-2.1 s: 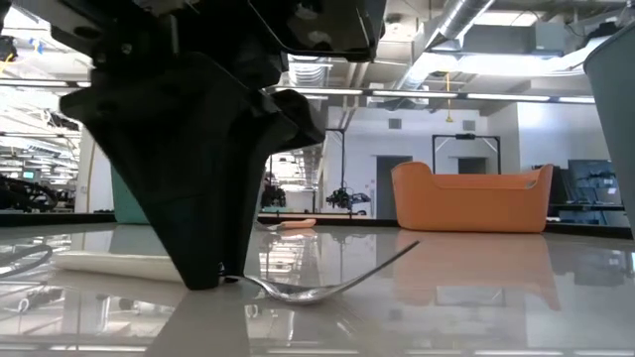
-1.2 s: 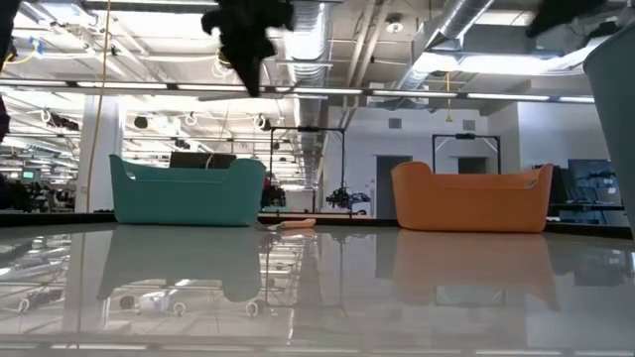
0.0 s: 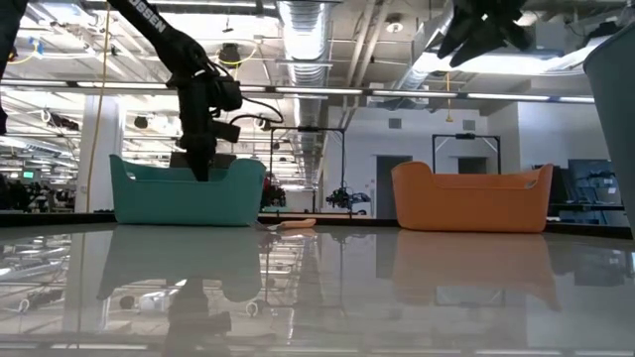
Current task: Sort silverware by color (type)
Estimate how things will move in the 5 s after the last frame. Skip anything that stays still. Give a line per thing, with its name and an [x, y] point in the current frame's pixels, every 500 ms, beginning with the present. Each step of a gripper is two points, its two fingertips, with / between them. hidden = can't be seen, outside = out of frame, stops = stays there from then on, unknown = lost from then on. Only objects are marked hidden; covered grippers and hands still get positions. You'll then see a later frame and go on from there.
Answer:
orange-handled fork: [286, 225] [286, 225] [286, 225] [286, 225] [286, 225] [286, 225] [282, 224] [280, 224] [282, 224] [296, 225] [380, 113]
teal plastic basket: [187, 193] [187, 193] [187, 193] [187, 193] [187, 193] [187, 193] [185, 193] [175, 190] [170, 192] stops
robot's left gripper: [204, 186]/[204, 187] [209, 166]/[213, 165] [252, 138]/[258, 137] [269, 135]/[275, 132] [289, 125]/[295, 122] [305, 175]/[314, 174] [287, 223]/[301, 223] [281, 208]/[292, 211] [277, 228]/[288, 230] [295, 233]/[297, 234] [370, 129]/[371, 129]
robot's right gripper: [439, 58]/[450, 66] [444, 57]/[448, 64] [452, 60]/[451, 66] [450, 77]/[457, 84] [447, 83]/[454, 91] [445, 79]/[448, 86] [443, 69]/[444, 76] [442, 68]/[443, 75] [442, 68]/[443, 76] [443, 69]/[445, 77] [472, 57]/[473, 68]

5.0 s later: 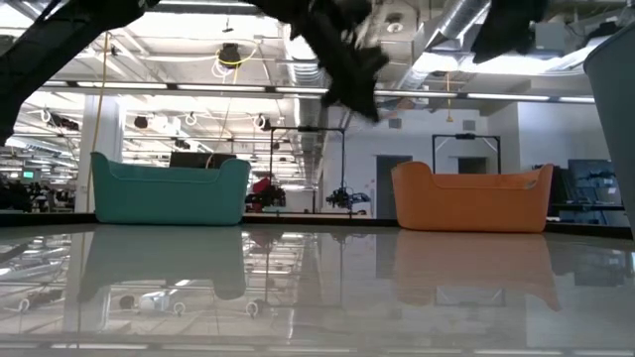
robot's left gripper: [370, 129]/[371, 129] [435, 107]/[436, 107] [436, 134]/[444, 133] [379, 66]/[389, 58] outside outside [185, 27]/[185, 27] [177, 69]/[177, 69] [159, 103]/[159, 103] [160, 90]/[160, 90] [166, 101]/[166, 101]
robot's right gripper: [472, 57]/[473, 68] [463, 37]/[466, 50] [462, 35]/[464, 48] outside/[470, 17] outside outside [406, 38]/[406, 38] [445, 86]/[445, 86] [449, 120]/[449, 120] [473, 108]/[473, 108] [481, 107]/[480, 109]

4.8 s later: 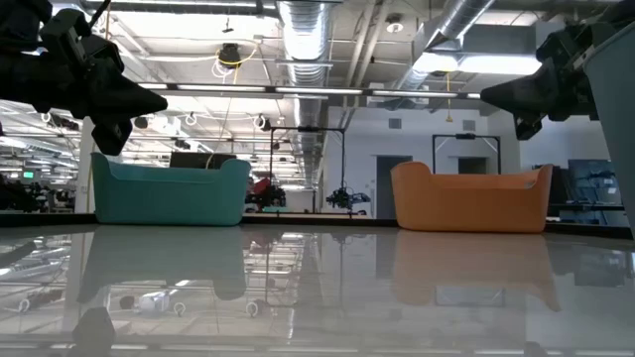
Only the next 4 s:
robot's right gripper: [480, 96]/[480, 97] [484, 126]/[483, 129] [491, 148]/[489, 151] stops

